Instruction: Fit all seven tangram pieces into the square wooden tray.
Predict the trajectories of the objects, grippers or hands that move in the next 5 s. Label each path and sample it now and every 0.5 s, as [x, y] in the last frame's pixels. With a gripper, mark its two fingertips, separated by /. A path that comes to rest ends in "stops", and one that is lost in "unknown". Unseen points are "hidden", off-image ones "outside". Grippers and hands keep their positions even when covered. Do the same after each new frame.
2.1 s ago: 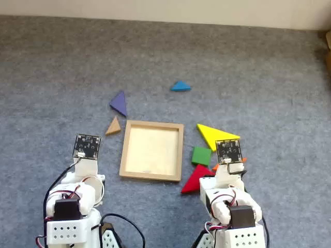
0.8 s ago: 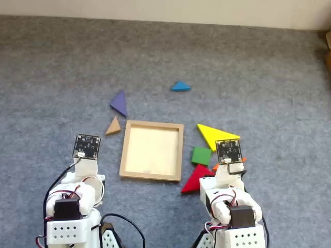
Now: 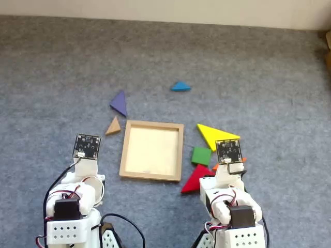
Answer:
large yellow triangle: [217, 137] [217, 137] [217, 137] [217, 137] [217, 137] [217, 137] [217, 137] [218, 137] [224, 135] [237, 133] [239, 137]
right gripper: [214, 178]/[219, 178] [214, 178]/[219, 178] [218, 177]/[223, 177] [233, 169]/[238, 170] [240, 153]/[245, 152] [233, 139]/[239, 139] [205, 134]/[214, 129] [205, 137]/[222, 128] [214, 132]/[232, 126] [231, 125]/[249, 127] [225, 120]/[245, 120]

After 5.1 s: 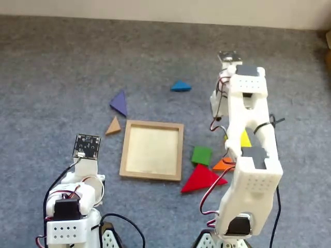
large yellow triangle: [239, 137] [240, 140] [239, 139] [239, 138] [238, 136] [237, 136] [231, 152] [231, 151] [231, 151] [232, 152] [233, 154]
orange parallelogram: [229, 164] [229, 164] [229, 164] [229, 164] [229, 164] [229, 164] [228, 171] [228, 171] [228, 171] stops
right gripper: [222, 119]/[244, 118] [222, 129]/[244, 127] [223, 131]/[245, 128] [224, 132]/[245, 129] [226, 134]/[246, 131] [226, 134]/[246, 131] [227, 137]/[247, 136] [221, 136]/[243, 132] [219, 148]/[240, 140] [219, 156]/[239, 146] [221, 157]/[239, 148]

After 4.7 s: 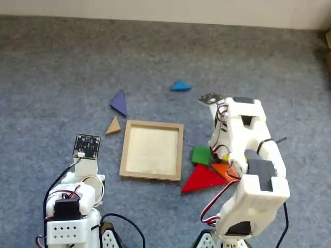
large yellow triangle: [233, 153] [233, 154] [232, 153] [231, 149] [230, 144] [223, 141] [195, 145] [175, 150] [172, 153] stops
right gripper: [221, 157]/[239, 148] [222, 157]/[238, 148] [221, 156]/[237, 148] [220, 152]/[236, 144] [219, 148]/[236, 140] [213, 146]/[229, 138] [185, 149]/[202, 142] [165, 154]/[183, 148] [161, 155]/[179, 151] stops

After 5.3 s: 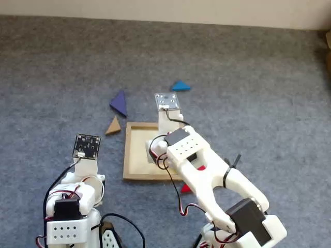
large red triangle: [202, 180] [202, 180] [202, 180] [202, 180] [202, 180] [203, 180] [209, 181] [212, 183] [216, 185] stops
right gripper: [161, 158]/[179, 154] [164, 160]/[182, 152] [168, 160]/[187, 152] [180, 165]/[199, 155] [187, 179]/[203, 165] [191, 183]/[208, 169] [200, 186]/[218, 172] [206, 189]/[224, 176] [211, 191]/[230, 179] [214, 195]/[225, 176] [216, 196]/[222, 175]

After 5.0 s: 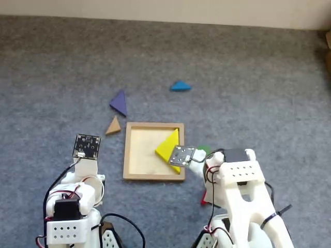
large red triangle: [215, 185] [213, 183] [209, 177] [207, 177] [206, 177] hidden [204, 180] [204, 181] [205, 182] [205, 183] [205, 185]
right gripper: [216, 196]/[222, 175] [212, 194]/[218, 175] [203, 184]/[218, 169] [200, 180]/[216, 166] [198, 183]/[212, 167] [198, 187]/[210, 171] [198, 187]/[209, 174] [198, 187]/[209, 174] [197, 187]/[209, 176] [197, 188]/[210, 178] [197, 191]/[210, 180]

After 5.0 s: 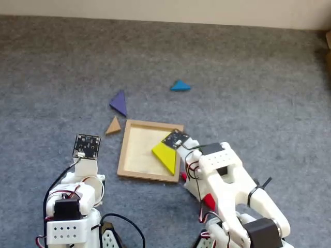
large yellow triangle: [168, 151] [168, 151] [168, 151] [168, 151] [169, 153] [172, 156] [173, 157] [173, 157] [173, 157] [173, 157] hidden
large red triangle: [205, 185] [206, 184] [189, 166] hidden hidden hidden hidden hidden [157, 163] stops
square wooden tray: [152, 150] [152, 150] [152, 150] [152, 150] [153, 152] [155, 154] stops
right gripper: [197, 191]/[210, 180] [198, 188]/[211, 178] [183, 172]/[194, 161] [164, 172]/[171, 158] [157, 174]/[163, 158] [158, 176]/[163, 160] [158, 176]/[164, 158] [156, 172]/[165, 148] [154, 168]/[166, 138] [158, 167]/[171, 140] [167, 170]/[179, 152]

